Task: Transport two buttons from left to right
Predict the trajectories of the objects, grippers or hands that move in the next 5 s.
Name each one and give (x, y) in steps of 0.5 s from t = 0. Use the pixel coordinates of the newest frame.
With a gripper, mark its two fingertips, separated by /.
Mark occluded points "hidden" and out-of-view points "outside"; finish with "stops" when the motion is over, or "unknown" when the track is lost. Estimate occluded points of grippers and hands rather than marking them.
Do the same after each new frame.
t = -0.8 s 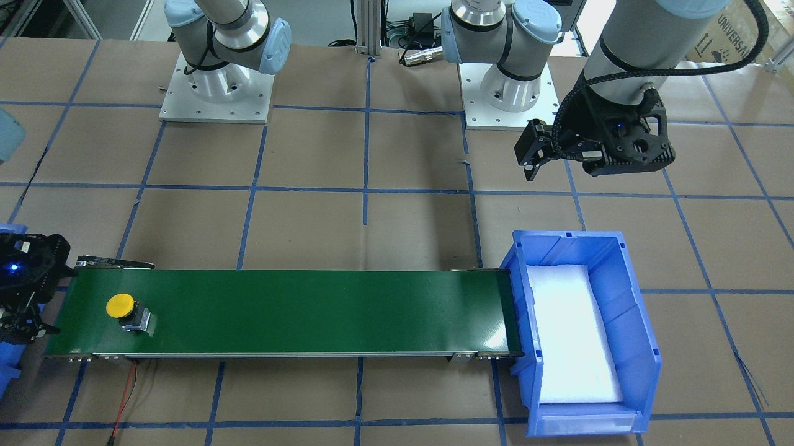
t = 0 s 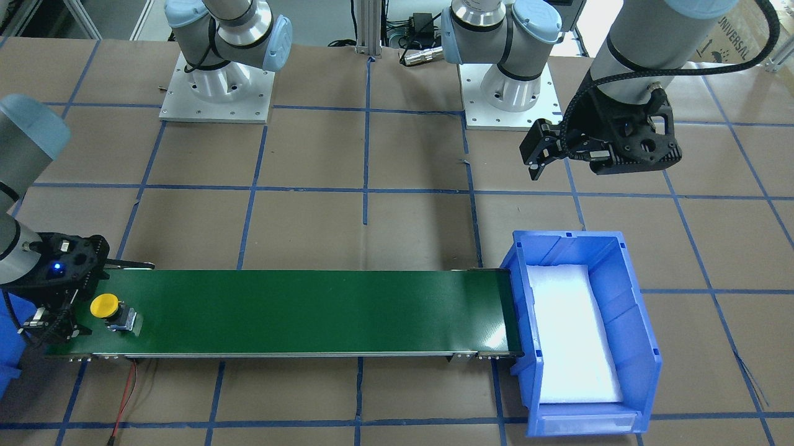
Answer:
yellow push button: (114, 313) (105, 317) (97, 320) hidden hidden hidden hidden hidden hidden hidden hidden
robot's right gripper: (107, 281)/(89, 332) (108, 293)/(94, 339) (98, 313)/(92, 334) (19, 295)/(10, 316) outside outside outside outside outside outside (20, 214)/outside

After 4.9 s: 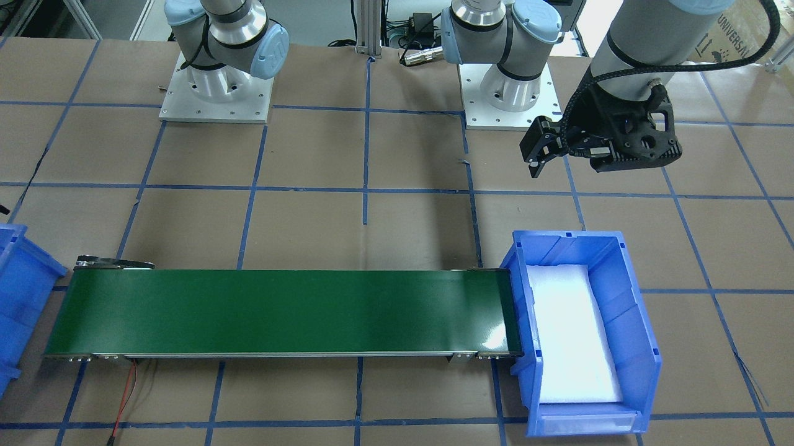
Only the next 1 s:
robot's right gripper: (7, 218)/outside (125, 186)/(67, 229) (207, 182)/(144, 211)

